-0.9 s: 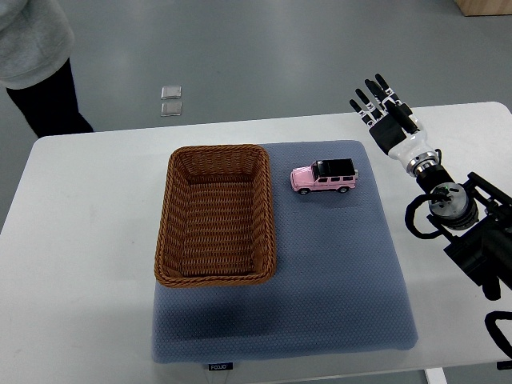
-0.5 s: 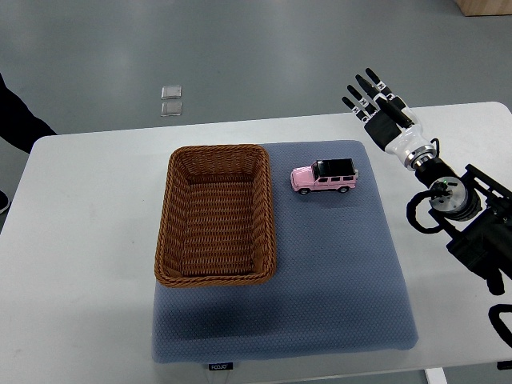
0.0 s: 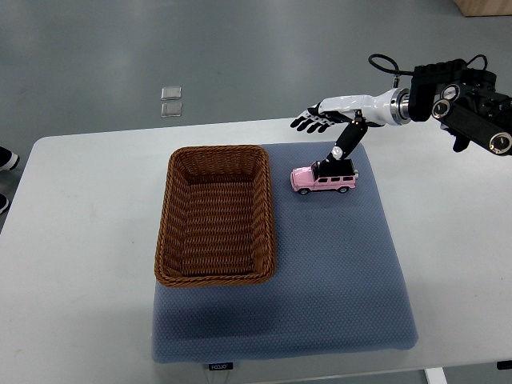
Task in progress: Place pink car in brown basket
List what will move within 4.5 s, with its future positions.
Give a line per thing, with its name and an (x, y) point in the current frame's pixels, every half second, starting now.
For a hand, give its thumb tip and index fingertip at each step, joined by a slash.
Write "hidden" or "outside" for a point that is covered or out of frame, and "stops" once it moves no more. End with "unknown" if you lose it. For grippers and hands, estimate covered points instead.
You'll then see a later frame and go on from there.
pink toy car: (324, 177) (322, 177) (320, 155) (317, 133) (314, 111) (247, 152) (238, 166) (224, 185) (218, 213) (219, 218)
five-fingered robot hand: (330, 159)/(292, 126) (328, 186)/(300, 150) (326, 164)/(299, 132) (325, 143)/(299, 114) (323, 121)/(298, 96) (254, 160)/(231, 136) (243, 175)/(223, 150) (230, 194)/(209, 167) (235, 217)/(204, 182) (200, 150)/(184, 99)

